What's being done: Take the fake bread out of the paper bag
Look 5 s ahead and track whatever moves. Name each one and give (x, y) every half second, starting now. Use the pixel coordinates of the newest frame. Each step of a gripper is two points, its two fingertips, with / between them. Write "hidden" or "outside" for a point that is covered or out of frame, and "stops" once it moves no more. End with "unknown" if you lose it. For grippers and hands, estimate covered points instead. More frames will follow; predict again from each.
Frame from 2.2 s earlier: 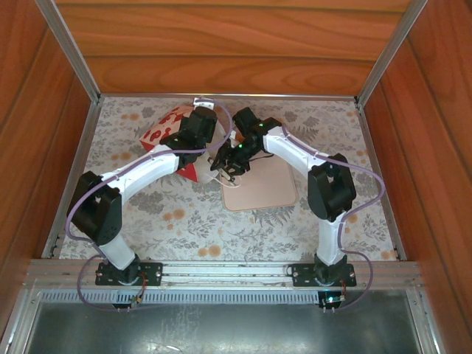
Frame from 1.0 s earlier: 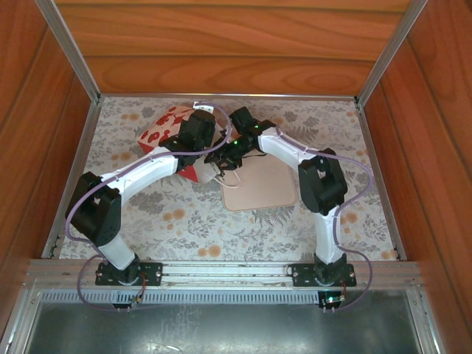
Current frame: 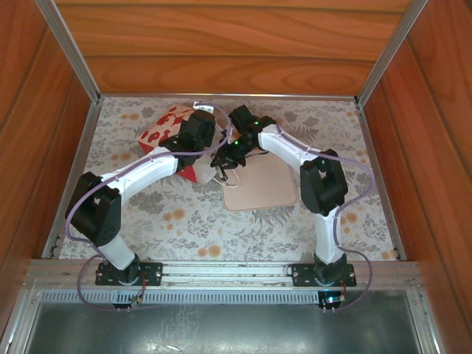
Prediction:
red and white paper bag: (183, 141) (183, 142) (183, 142) (183, 141) (183, 141) (178, 140) (169, 138) (167, 138) (166, 140) stops
small striped bread roll: hidden (208, 151) (206, 153) (205, 152) (205, 151) (207, 144) (215, 138) (232, 133) (229, 137) (227, 140) (226, 141)
white-tipped metal tongs: (214, 159) (223, 166) (221, 165) (221, 165) (221, 164) (225, 163) (234, 163) (246, 158) (240, 160) stops
robot's left gripper: (199, 121)/(199, 122) (198, 121)/(198, 121) (198, 121)/(199, 121) (199, 122)/(199, 122) (199, 122)/(199, 122) (191, 117)/(191, 117) (179, 113)/(179, 113) (175, 114)/(176, 115) stops
robot's right gripper: (212, 166)/(216, 168) (220, 173)/(224, 175) (215, 169)/(226, 175) (215, 171)/(224, 175) (217, 172)/(223, 174) (220, 169)/(226, 171) (228, 166)/(232, 168) (243, 164)/(247, 167) (233, 162)/(237, 166) (230, 162)/(234, 166) (230, 163)/(237, 171)

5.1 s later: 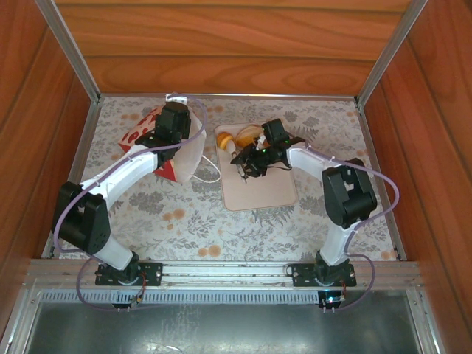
white-tipped metal tongs: (237, 161) (243, 161) (227, 162) (212, 162) (197, 163) (194, 166) (192, 169) (190, 171) (190, 172) (197, 170) (204, 168)
robot's right gripper: (231, 163)/(238, 171) (238, 165)/(246, 173) (229, 162)/(238, 168) (205, 161)/(214, 165) (193, 168)/(202, 172) (188, 168)/(199, 171) (188, 176)/(199, 179) (184, 178)/(196, 181) (188, 180)/(194, 181) (195, 175)/(201, 176) (202, 175)/(208, 176)

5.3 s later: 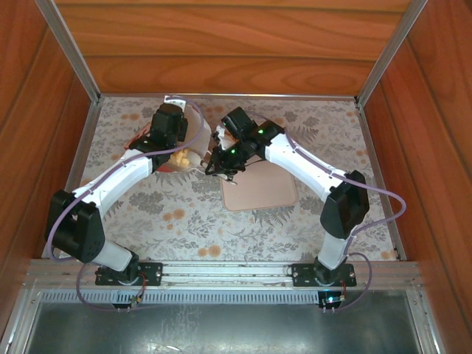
red and white paper bag: (170, 139) (167, 142) (164, 143) stops
braided bread: (178, 157) (183, 151) (196, 146) (211, 142) (260, 152) (284, 161) (280, 154) (277, 159) stops
white-tipped metal tongs: (209, 167) (211, 161) (224, 162) (240, 164) (277, 175) (291, 183) (286, 176) (283, 180) stops
robot's right gripper: (207, 173)/(213, 174) (211, 168)/(217, 169) (211, 162)/(217, 162) (235, 169)/(241, 170) (274, 177)/(280, 180) (286, 188)/(291, 192) (280, 179)/(285, 183) (278, 185)/(282, 189) (278, 186)/(283, 190) (280, 188)/(284, 192) (278, 185)/(286, 193)

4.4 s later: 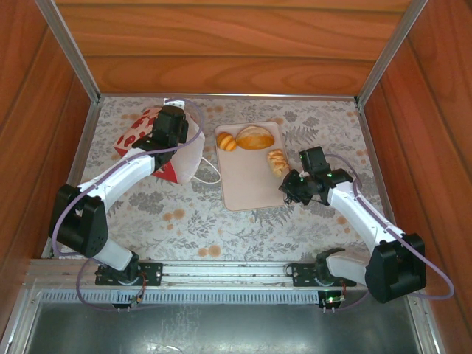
white-tipped metal tongs: (285, 183) (285, 183) (288, 178) (250, 158) (217, 159) (194, 159) (186, 156) (180, 153) (181, 156) (186, 155) (192, 153)
robot's right gripper: (280, 188)/(284, 192) (277, 185)/(286, 193) (281, 181)/(290, 190) (246, 163)/(255, 168) (206, 160)/(215, 164) (190, 168)/(199, 171) (183, 161)/(194, 166) (179, 157)/(191, 163) (182, 160)/(187, 163) (185, 160)/(190, 163) (191, 159)/(196, 161)

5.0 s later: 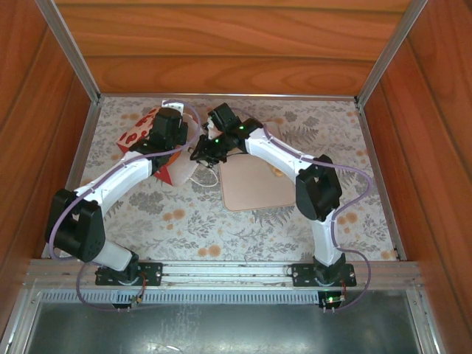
triangular orange pastry: (173, 148) (182, 149) (200, 148) (233, 142) (249, 161) (248, 164) (246, 165) stops
white-tipped metal tongs: (192, 153) (207, 158) (224, 161) (254, 164) (264, 177) (261, 179) (259, 178) (259, 178) (258, 178) (258, 175) (256, 168)
robot's right gripper: (191, 159)/(196, 161) (203, 163)/(208, 164) (220, 167)/(226, 169) (248, 169)/(254, 171) (257, 180)/(263, 184) (255, 182)/(260, 186) (251, 180)/(256, 184) (252, 180)/(256, 184) (251, 181)/(257, 186) (251, 178)/(260, 186) (253, 176)/(261, 183)

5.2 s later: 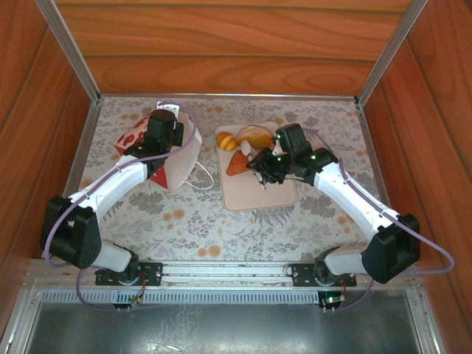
white-tipped metal tongs: (253, 164) (212, 153) (196, 149) (186, 145) (186, 146) (186, 148) (182, 145) (179, 146) (178, 150) (178, 146) (178, 141)
robot's left gripper: (170, 121)/(171, 121) (172, 120)/(173, 120) (174, 116)/(174, 116) (175, 115)/(175, 116) (177, 117)/(178, 117) (179, 116)/(179, 116) (177, 115)/(177, 115) (176, 115)/(177, 115) (178, 110)/(178, 110) stops
robot's right gripper: (246, 167)/(254, 173) (206, 157)/(214, 160) (189, 162)/(198, 164) (183, 155)/(195, 158) (183, 155)/(194, 158) (185, 156)/(197, 159) (179, 151)/(190, 155) (179, 156)/(190, 160) (177, 157)/(188, 161) (177, 151)/(189, 155) (174, 149)/(187, 153)

